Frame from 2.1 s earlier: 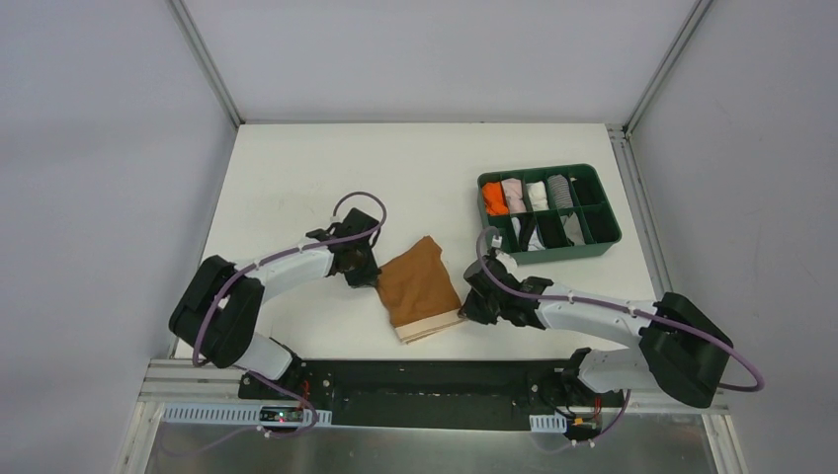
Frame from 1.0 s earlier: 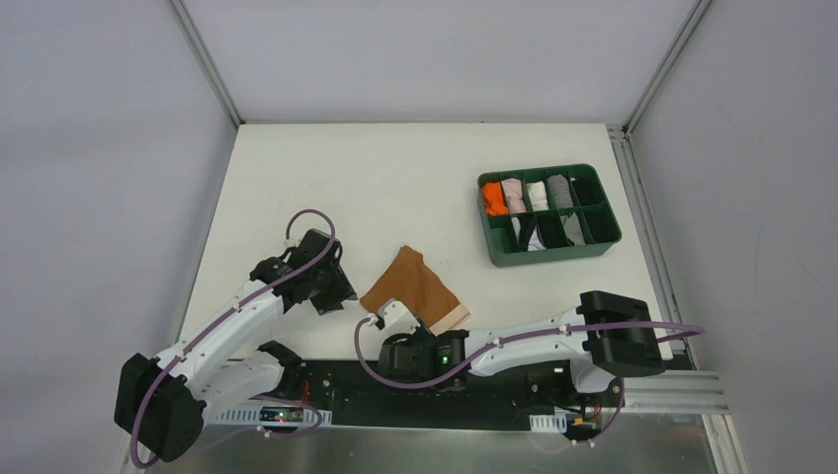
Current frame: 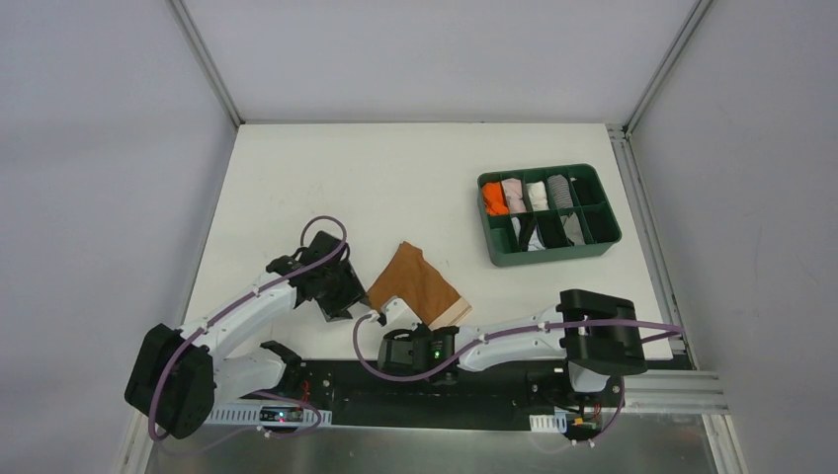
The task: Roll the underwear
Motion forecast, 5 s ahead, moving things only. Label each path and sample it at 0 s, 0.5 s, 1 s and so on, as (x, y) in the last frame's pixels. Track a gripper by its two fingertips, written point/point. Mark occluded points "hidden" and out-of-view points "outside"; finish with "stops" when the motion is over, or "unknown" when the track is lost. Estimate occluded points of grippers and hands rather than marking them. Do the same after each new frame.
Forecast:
brown underwear with beige waistband: (415, 293) (420, 292) (423, 289) (415, 289) (413, 287) (411, 287) (407, 296) (403, 298) (400, 300) (408, 288) (409, 282)
robot's left gripper: (351, 313)/(369, 302) (364, 307)/(377, 298) (373, 293)/(374, 292) (368, 294)/(369, 294) (367, 295)/(368, 295) (367, 296)/(368, 295) (363, 297)/(364, 296) (356, 310)/(357, 310) (359, 289)/(360, 288) (370, 264)/(371, 263) (383, 250)/(384, 249)
robot's right gripper: (419, 349)/(425, 343) (421, 350)/(430, 342) (425, 345)/(437, 334) (413, 351)/(424, 337) (416, 342)/(425, 331) (417, 331)/(417, 331) (416, 342)/(416, 342) (415, 342)/(415, 342) (419, 339)/(419, 339) (430, 317)/(430, 317) (429, 306)/(429, 306)

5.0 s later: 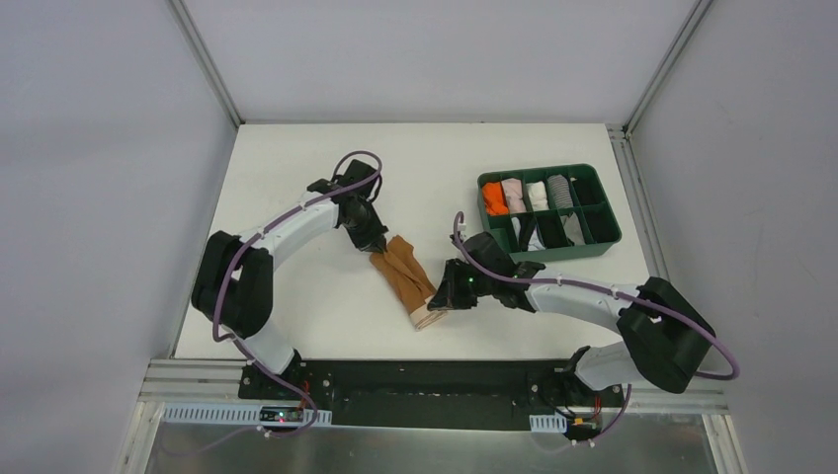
robot's left gripper: (384, 249)/(385, 248) (396, 246)/(397, 245) (406, 246)/(408, 246) (405, 231)/(424, 225) (405, 237)/(407, 237) (413, 254)/(415, 254) (393, 225)/(398, 223) (361, 288)/(367, 286) (357, 297)/(363, 295) stops
robot's right gripper: (430, 307)/(430, 307) (432, 313)/(432, 313) (432, 312)/(432, 312) (436, 299)/(451, 303) (446, 297)/(446, 297) (444, 302)/(444, 302) (431, 274)/(456, 278) (423, 300)/(449, 301) (432, 306)/(434, 307) (417, 300)/(430, 305) (410, 298)/(440, 309)

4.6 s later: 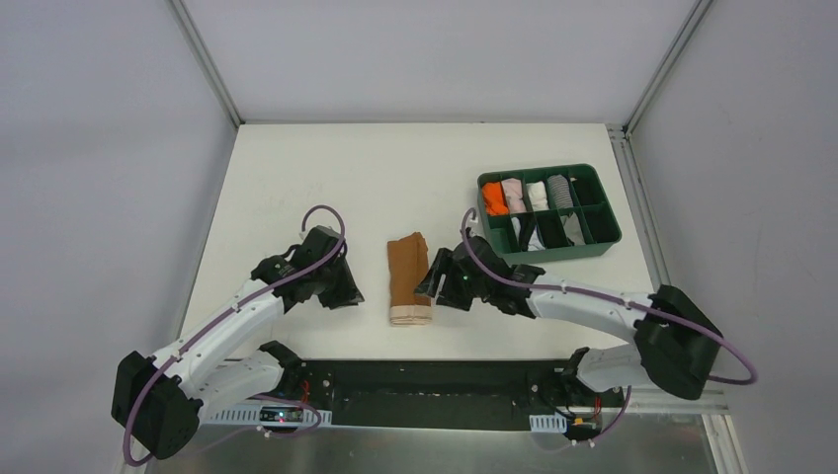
robot's left gripper: (356, 300)/(362, 297) (359, 301)/(364, 298) (362, 305)/(368, 303) (371, 310)/(375, 307) (388, 307)/(391, 306) (392, 300)/(395, 299) (363, 287)/(368, 284) (320, 301)/(326, 297) (318, 306)/(324, 302) (321, 303)/(327, 299) (328, 303)/(336, 295)
robot's right gripper: (416, 291)/(436, 299) (410, 302)/(437, 312) (408, 310)/(419, 315) (410, 313)/(413, 315) (407, 315)/(409, 315) (410, 316)/(413, 317) (409, 309)/(427, 304) (390, 324)/(404, 305) (387, 324)/(399, 305) (391, 322)/(402, 307) (394, 306)/(394, 306)

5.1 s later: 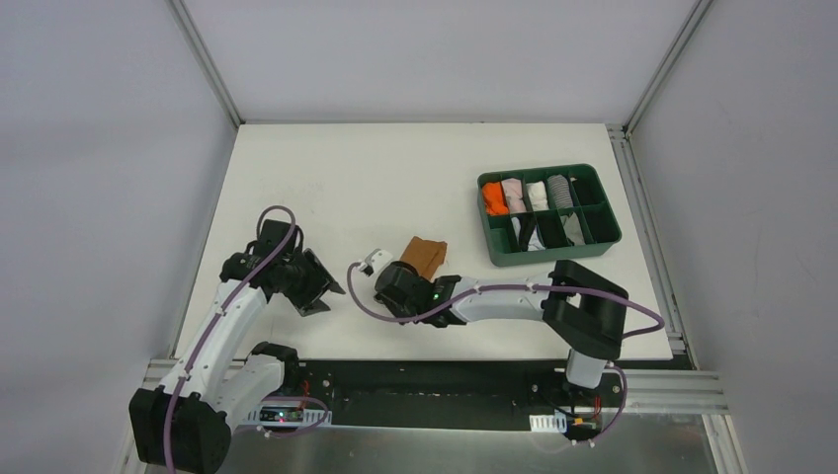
robot's left gripper: (328, 305)/(342, 291) (351, 325)/(371, 295) (367, 325)/(382, 298) (371, 319)/(384, 293) (380, 305)/(381, 303) (380, 306)/(381, 304) (380, 307)/(381, 305) (380, 305)/(381, 303) (363, 317)/(374, 291) (366, 312)/(367, 309) (373, 304)/(374, 301)
robot's right gripper: (395, 306)/(395, 306) (393, 313)/(393, 313) (393, 315)/(393, 315) (393, 316)/(393, 316) (390, 319)/(395, 315) (387, 330)/(406, 307) (386, 327)/(400, 305) (394, 313)/(394, 313) stops

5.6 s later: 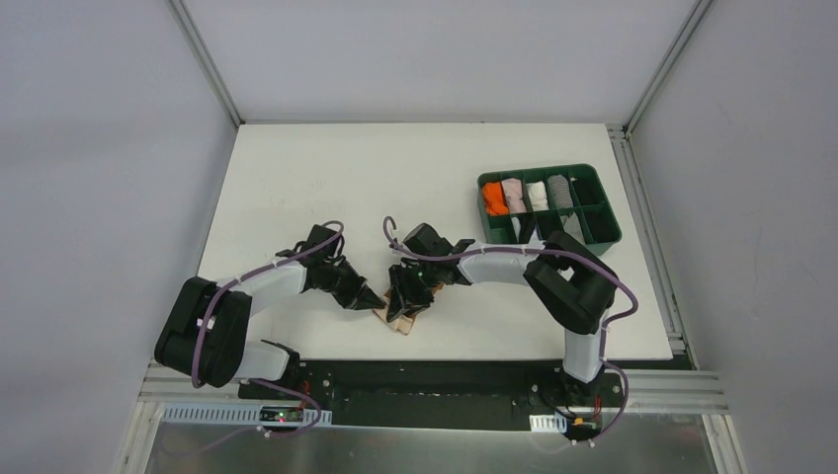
brown underwear with beige waistband: (412, 295) (413, 295) (415, 296) (416, 294) (416, 293) (416, 292) (416, 292) (415, 291) (412, 294) (403, 302) (397, 309)
robot's left gripper: (380, 305)/(382, 302) (384, 305)/(386, 303) (385, 306)/(387, 304) (386, 306)/(388, 304) (386, 307)/(388, 304) (387, 307)/(389, 304) (386, 307)/(388, 304) (387, 306)/(389, 303) (368, 304)/(384, 284) (355, 332)/(376, 305) (369, 320)/(371, 317)
robot's right gripper: (389, 319)/(397, 318) (397, 305)/(412, 301) (388, 321)/(401, 307) (391, 322)/(405, 306) (383, 315)/(400, 298) (385, 330)/(401, 313) (389, 322)/(400, 310) (396, 314)/(398, 312) (396, 312)/(396, 312) (381, 319)/(381, 319) (378, 327)/(378, 327)

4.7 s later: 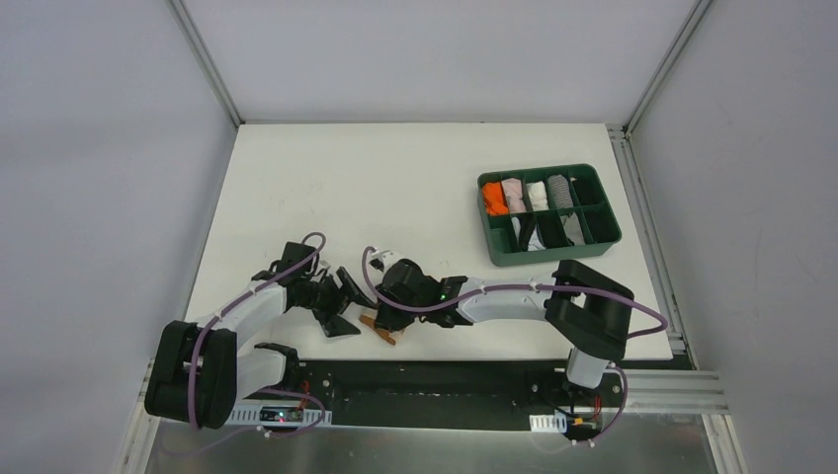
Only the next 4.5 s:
robot's left gripper: (360, 328)/(376, 306) (370, 319)/(372, 317) (371, 320)/(373, 317) (371, 320)/(373, 317) (366, 324)/(378, 305) (363, 321)/(375, 301) (367, 330)/(381, 310) (370, 319)/(384, 302) (379, 309)/(380, 308) (377, 308)/(378, 306)
robot's right gripper: (378, 324)/(378, 324) (374, 330)/(390, 321) (382, 339)/(399, 320) (383, 336)/(390, 325) (388, 325)/(389, 325) (386, 320)/(387, 319) (394, 316)/(394, 316) (393, 316)/(394, 317) (393, 316)/(395, 317) (398, 307)/(413, 305)

